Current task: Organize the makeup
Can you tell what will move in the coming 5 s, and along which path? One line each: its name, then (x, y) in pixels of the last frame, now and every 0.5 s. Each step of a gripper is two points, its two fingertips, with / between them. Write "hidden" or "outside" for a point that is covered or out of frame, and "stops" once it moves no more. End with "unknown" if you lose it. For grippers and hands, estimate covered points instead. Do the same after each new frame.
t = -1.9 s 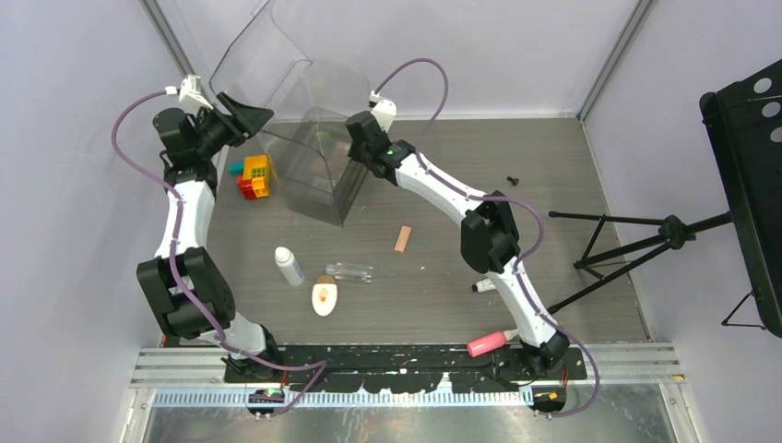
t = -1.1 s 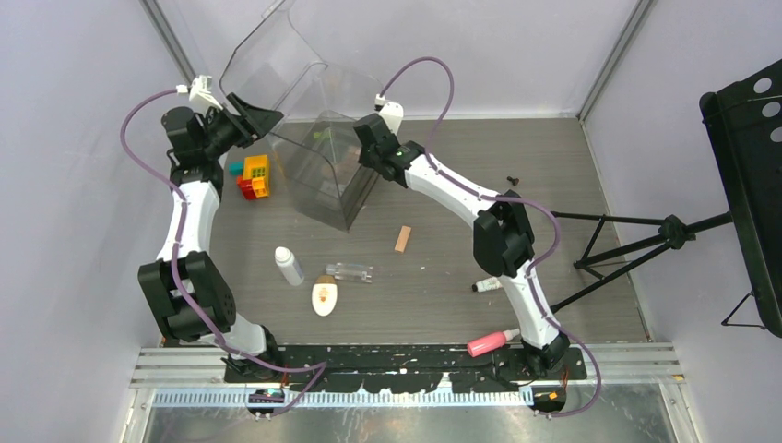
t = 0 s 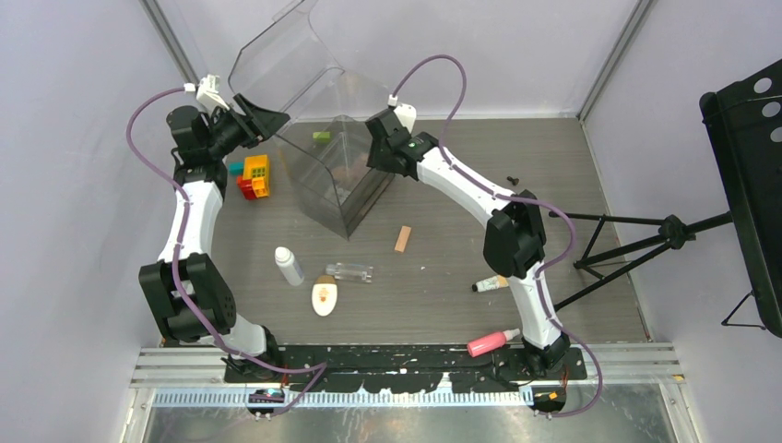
robot's right gripper: (376, 160)/(390, 163) (378, 158)/(400, 163) (383, 148)/(405, 153) (391, 148)/(413, 153) (393, 161)/(414, 168) (362, 159)/(385, 168) (367, 178)/(389, 184) (378, 175)/(400, 179) (376, 169)/(399, 172) (386, 144)/(421, 147) (405, 237)/(435, 223)

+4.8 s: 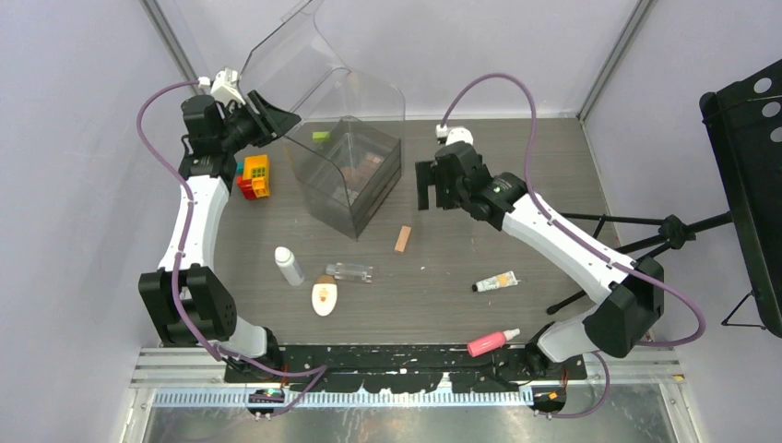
clear acrylic makeup organizer with lid: (335, 135) (328, 133) (325, 132) stops
clear bottle: (349, 272) (349, 272) (349, 272) hidden hidden hidden (402, 292) (403, 291) (404, 290) (394, 233) (370, 148)
robot's left gripper: (286, 123)/(296, 117) (280, 122)/(290, 117) (275, 122)/(285, 117) stops
robot's right gripper: (421, 197)/(458, 192) (379, 286)/(394, 259) (352, 282)/(356, 254) (354, 280)/(355, 259) (363, 282)/(364, 268) (405, 300)/(408, 284) (405, 307)/(413, 279) (388, 298)/(395, 276) (389, 296)/(394, 280) (378, 229)/(387, 215) (358, 142)/(374, 133)

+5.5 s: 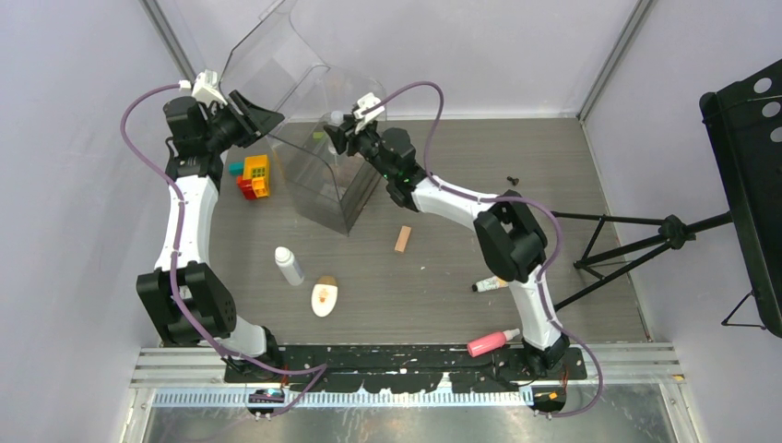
robot's right gripper: (328, 124)/(341, 115) (326, 117)/(338, 107) (322, 123)/(334, 114) (322, 123)/(334, 114) (320, 121)/(335, 110) (320, 123)/(339, 110) (338, 97)/(363, 82) (359, 188)/(384, 167) (336, 268)/(349, 242) (304, 284)/(317, 259) (290, 278)/(305, 252)

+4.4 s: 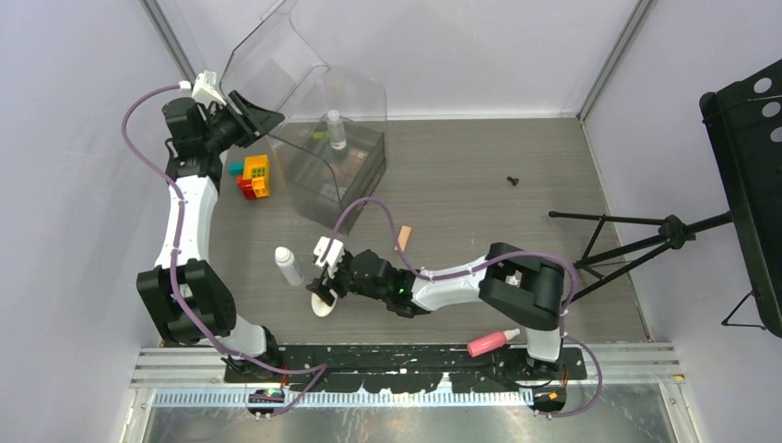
white bottle: (288, 266) (288, 266) (288, 266) (288, 266) (294, 268) (323, 263) (343, 239) (360, 209) (374, 181) (363, 145) (345, 134)
robot's right gripper: (307, 285)/(320, 260) (292, 278)/(306, 252) (281, 273)/(296, 250) (276, 268)/(288, 250) (283, 270)/(293, 255) (306, 268)/(316, 250) (346, 232)/(361, 217) (379, 192)/(395, 181) (365, 177)/(381, 166) (352, 139)/(368, 129) (332, 132)/(346, 122)

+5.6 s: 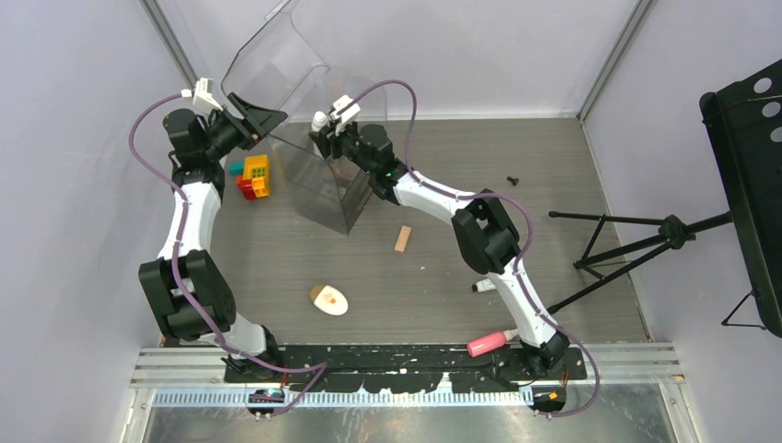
robot's right gripper: (310, 134)/(323, 123) (308, 136)/(320, 126) (304, 138)/(320, 123) (303, 135)/(322, 117) (319, 134)/(339, 116) (372, 139)/(399, 127) (431, 200)/(465, 196) (461, 235)/(495, 243) (498, 272)/(529, 292) (497, 308)/(521, 331) (486, 320)/(506, 342)

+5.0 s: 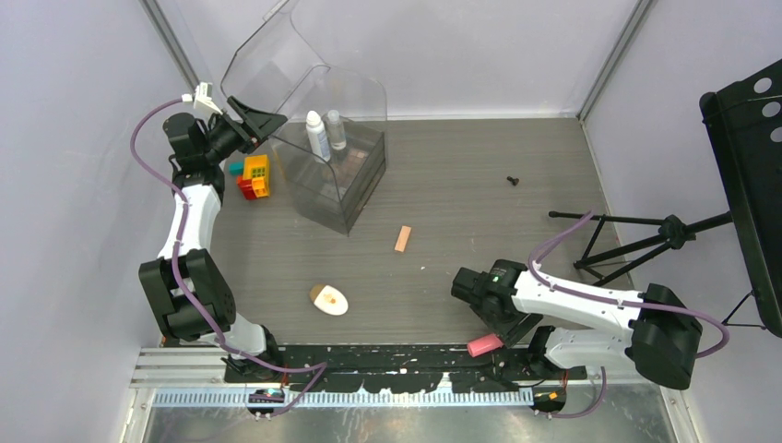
pink spray bottle: (491, 343) (490, 336) (489, 329) (457, 276) (422, 219) (387, 162) (356, 113) (352, 117) (351, 125) stops
robot's right gripper: (485, 319)/(506, 342) (488, 327)/(504, 345) (493, 321)/(502, 333) (445, 217)/(458, 220) (389, 135)/(403, 133) (361, 107)/(373, 103) (347, 108)/(357, 103) (343, 119)/(352, 112) (342, 125)/(352, 119) (340, 128)/(354, 118) (340, 131)/(357, 120)

